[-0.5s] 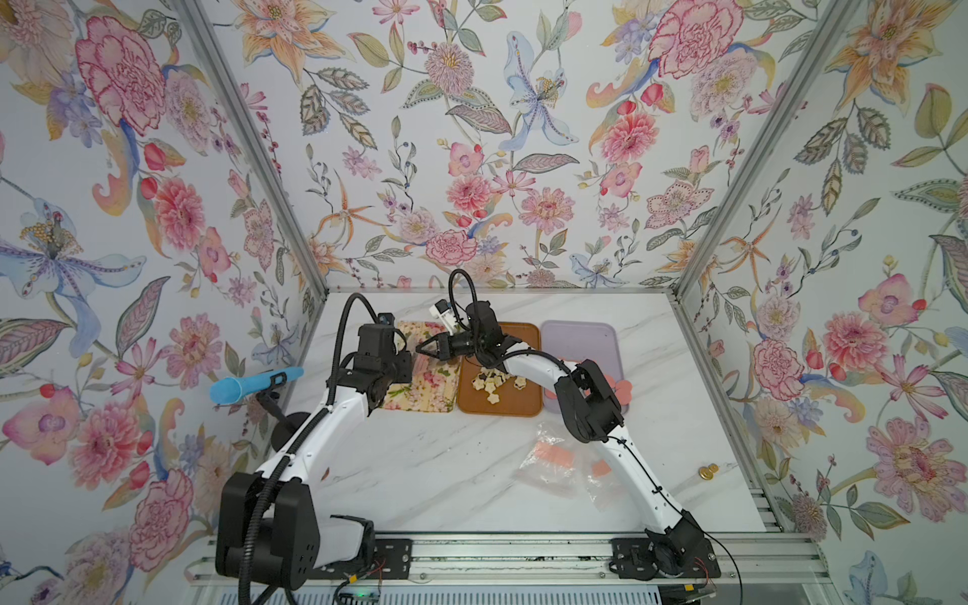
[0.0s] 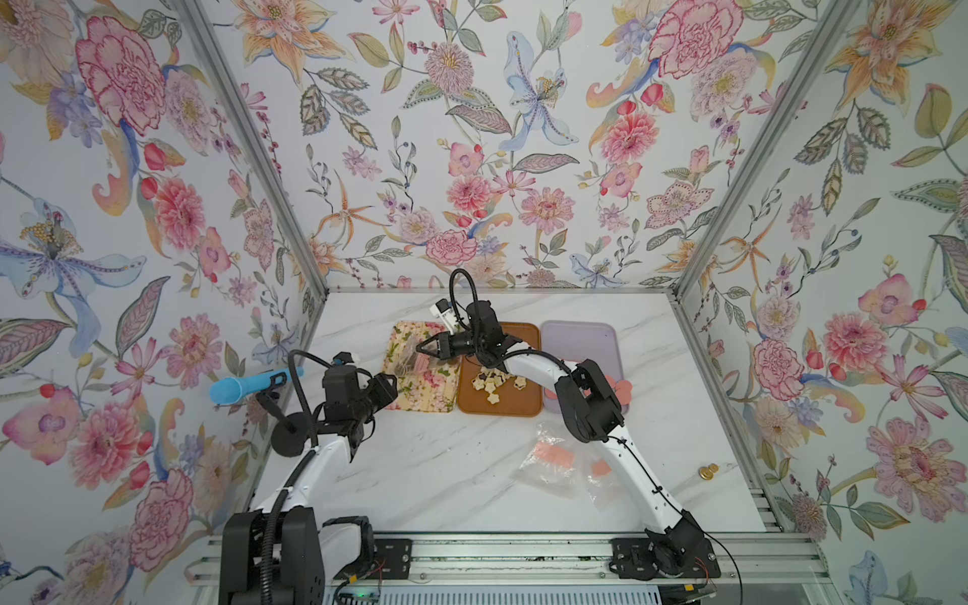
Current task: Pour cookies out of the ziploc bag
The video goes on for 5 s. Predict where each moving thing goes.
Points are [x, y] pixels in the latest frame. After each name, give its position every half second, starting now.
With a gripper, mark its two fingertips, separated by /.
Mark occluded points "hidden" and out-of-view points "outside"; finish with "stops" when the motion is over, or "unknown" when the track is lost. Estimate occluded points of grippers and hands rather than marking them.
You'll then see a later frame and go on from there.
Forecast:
assorted dark and light round cookies: [440, 361] [440, 361] [440, 361] [440, 361] [440, 361] [440, 361] [440, 361] [438, 359] [434, 363] [427, 371] [420, 379]
robot's left gripper: [382, 387]/[395, 378] [388, 377]/[399, 367] [390, 377]/[400, 367] [392, 368]/[399, 361] [388, 373]/[399, 364] [392, 373]/[399, 367] [397, 370]/[397, 370] [390, 349]/[390, 349] [402, 340]/[402, 340] [401, 340]/[401, 340] [415, 342]/[415, 342]

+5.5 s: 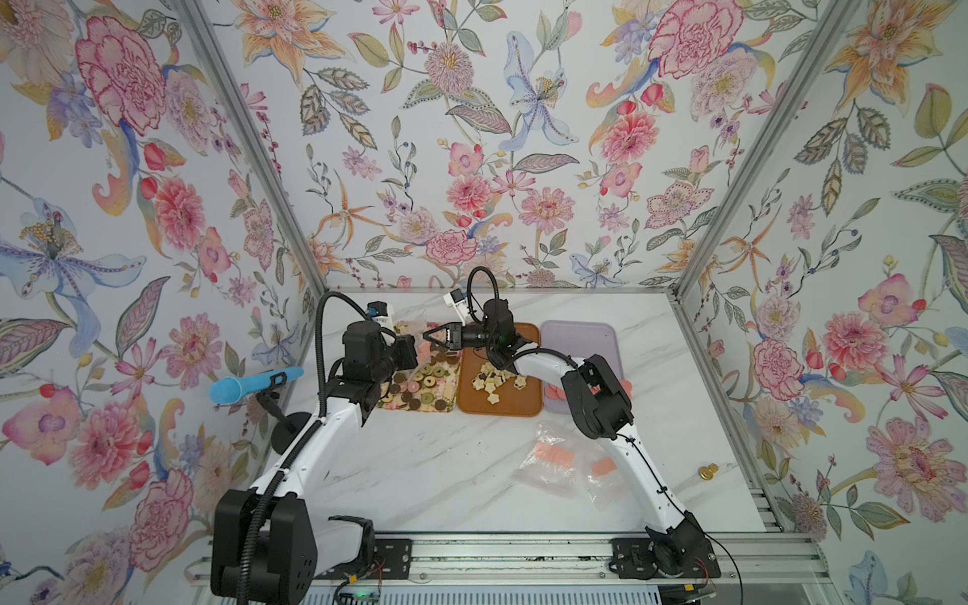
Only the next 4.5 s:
clear ziploc bag with pink label: [425, 354] [423, 351] [430, 348] [457, 405] [469, 448] [475, 474] stops
robot's left gripper: [414, 339]/[414, 339] [406, 339]/[413, 338] [375, 339]/[414, 337] [383, 373]/[420, 372] [377, 399]/[413, 395] [376, 397]/[413, 392] [369, 388]/[407, 382] [337, 393]/[379, 384] [332, 403]/[373, 394] [345, 384]/[385, 381]
robot's right gripper: [423, 335]/[423, 335] [424, 332]/[424, 332] [430, 329]/[430, 329] [458, 407]/[458, 407] [463, 459]/[464, 459] [453, 450]/[471, 434] [477, 398]/[506, 377] [606, 380]/[642, 382] [648, 393]/[688, 403] [626, 384]/[662, 387]

